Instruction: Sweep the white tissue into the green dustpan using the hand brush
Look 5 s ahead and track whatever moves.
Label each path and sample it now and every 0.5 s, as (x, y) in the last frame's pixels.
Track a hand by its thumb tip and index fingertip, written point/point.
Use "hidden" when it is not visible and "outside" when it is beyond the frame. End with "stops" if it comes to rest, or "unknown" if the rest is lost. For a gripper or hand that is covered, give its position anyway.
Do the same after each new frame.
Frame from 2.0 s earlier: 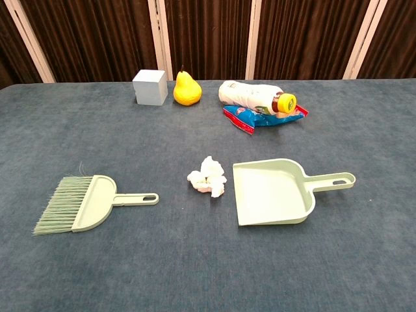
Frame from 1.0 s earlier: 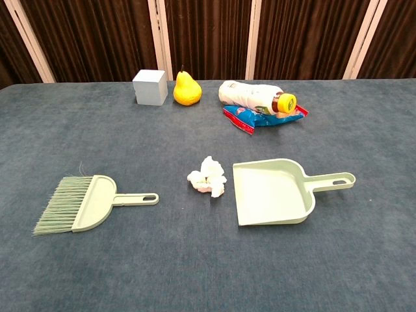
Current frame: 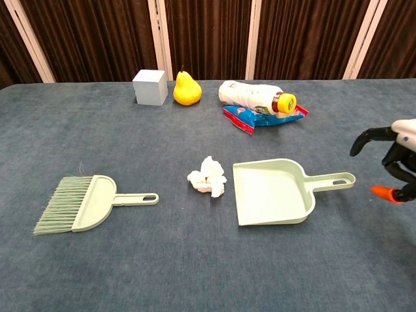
green hand brush: (86, 203) (86, 203) (86, 203) (86, 203) (86, 203) (86, 203) (86, 203) (86, 203) (89, 202) (110, 192) (158, 180)
green dustpan: (280, 191) (280, 191) (278, 190) (280, 183) (283, 181) (287, 177) (290, 181) (290, 183) (290, 184) (282, 187) (281, 179)
left robot hand: outside outside outside outside (27, 166)/(55, 124) (98, 186)/(107, 168) (121, 200)/(131, 181) (123, 206)/(130, 189) (131, 205)/(137, 189) (148, 186)/(151, 171) (191, 171)/(193, 155)
right robot hand: (372, 189)/(352, 154) (343, 197)/(327, 165) (330, 196)/(324, 179) (332, 186)/(325, 170) (336, 183)/(329, 167) (341, 178)/(333, 162) (343, 176)/(335, 161) (344, 179)/(335, 163) (343, 179)/(334, 164) (336, 182)/(326, 166) (333, 171)/(323, 157)

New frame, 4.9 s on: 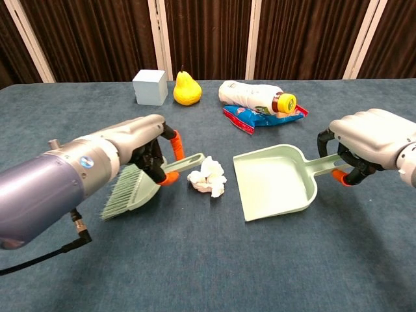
green hand brush: (144, 184) (214, 166) (294, 108) (257, 102) (235, 146) (248, 164) (277, 159) (286, 153) (287, 153) (296, 127) (243, 88)
green dustpan: (281, 181) (280, 172) (280, 175) (283, 180) (281, 188) (278, 189) (278, 189) (277, 187) (278, 190) (280, 190) (282, 193)
crumpled white tissue: (208, 177) (213, 179) (274, 173) (261, 187) (257, 195) (264, 200) (281, 197) (287, 194) stops
left robot hand: (177, 175)/(180, 160) (244, 153)/(245, 138) (320, 85)/(317, 65) (280, 79)/(277, 60) (255, 124)/(255, 104) (272, 146)/(272, 126) (302, 142)/(301, 122) (312, 134)/(309, 114) (312, 135)/(309, 116) (318, 107)/(313, 87) (259, 68)/(259, 51)
right robot hand: (333, 172)/(324, 158) (331, 166)/(322, 151) (333, 164)/(323, 150) (337, 170)/(327, 156) (333, 178)/(323, 163) (331, 179)/(320, 164) (330, 178)/(319, 162) (329, 177)/(318, 162) (330, 181)/(320, 166) (333, 182)/(323, 166) (335, 184)/(323, 168)

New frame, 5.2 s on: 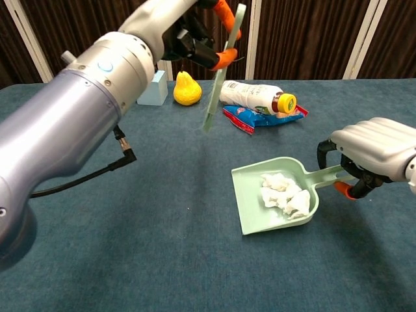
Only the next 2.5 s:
green hand brush: (222, 72) (159, 60) (64, 96) (12, 172) (10, 207) (10, 207)
left robot hand: (235, 53)/(237, 36) (164, 44)/(171, 28) (53, 73)/(64, 63) (51, 101)/(63, 69) (56, 133)/(87, 51) (10, 151)/(45, 60)
right robot hand: (335, 185)/(323, 169) (337, 178)/(307, 136) (339, 174)/(307, 131) (337, 173)/(306, 130) (366, 170)/(333, 116) (401, 170)/(367, 103)

